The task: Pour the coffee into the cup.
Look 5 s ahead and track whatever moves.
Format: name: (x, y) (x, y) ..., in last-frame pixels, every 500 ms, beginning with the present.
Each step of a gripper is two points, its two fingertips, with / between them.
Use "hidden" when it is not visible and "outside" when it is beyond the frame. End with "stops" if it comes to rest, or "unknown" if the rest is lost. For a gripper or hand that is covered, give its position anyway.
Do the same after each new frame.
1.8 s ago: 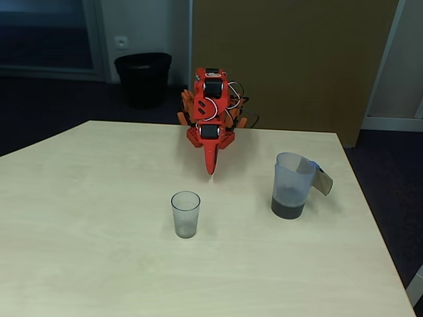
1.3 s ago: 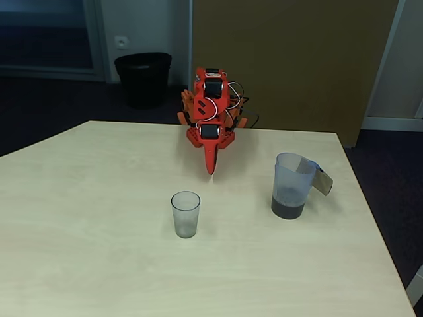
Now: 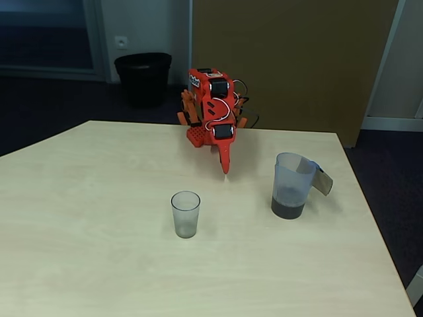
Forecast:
translucent blue pitcher with cardboard tab: (296, 184) (296, 184) (296, 184) (296, 184) (296, 184) (296, 186) (294, 191) (288, 197) (285, 203) (280, 208) (279, 211)
gripper: (226, 174)/(226, 174) (245, 170)/(245, 170) (272, 161)/(272, 161) (288, 154)/(287, 154) (299, 155)/(293, 160) (313, 160)/(303, 168) (322, 171)/(312, 179) (324, 184)/(314, 190) (323, 191)/(314, 197) (319, 196)/(309, 202) (313, 206)/(302, 210)

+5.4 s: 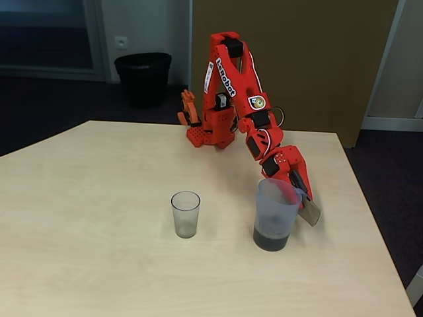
translucent blue pitcher with cardboard tab: (279, 213) (275, 215) (256, 212) (240, 206) (236, 201) (233, 196) (236, 193) (234, 194) (233, 197) (233, 197) (231, 194)
gripper: (311, 207)/(308, 208) (306, 209)/(306, 209) (280, 204)/(280, 204) (278, 200)/(278, 200) (273, 196)/(272, 196) (270, 189)/(270, 189) (273, 182)/(272, 182) (262, 181)/(261, 181) (260, 178)/(260, 179) (255, 180)/(254, 180) (252, 173)/(251, 174)

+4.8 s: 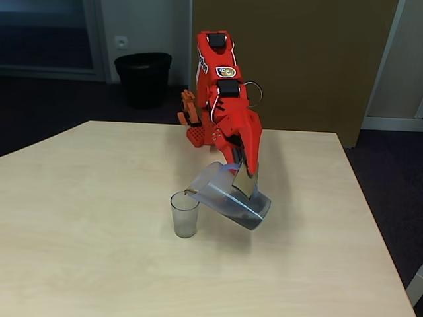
translucent blue pitcher with cardboard tab: (231, 195) (232, 193) (234, 192) (235, 189) (236, 187) (237, 185) (236, 184) (236, 185) (236, 185) (237, 184) (233, 191)
gripper: (251, 175)/(251, 175) (252, 173)/(251, 174) (248, 170)/(248, 170) (245, 163)/(244, 163) (245, 159)/(245, 159) (246, 156)/(245, 157) (242, 154)/(241, 154) (243, 155)/(242, 156) (243, 156)/(242, 156) (242, 157)/(242, 157) (247, 163)/(246, 163)

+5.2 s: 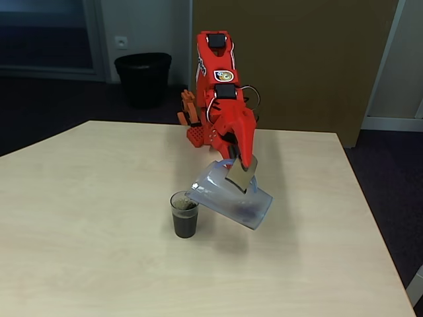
translucent blue pitcher with cardboard tab: (232, 193) (231, 196) (232, 200) (240, 204) (263, 208) (298, 220) (309, 239) (308, 242) stops
gripper: (246, 167)/(246, 168) (246, 182)/(245, 183) (260, 189)/(260, 189) (273, 199)/(272, 199) (305, 203)/(304, 203) (331, 209)/(330, 210) (340, 228)/(340, 228) (341, 230)/(336, 233) (336, 229)/(328, 233) (329, 214)/(321, 218) (291, 194)/(291, 194)

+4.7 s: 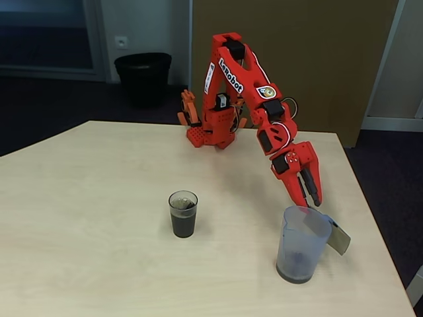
gripper: (321, 206)/(314, 209) (269, 188)/(269, 188) (226, 183)/(226, 183) (210, 177)/(210, 177) stops

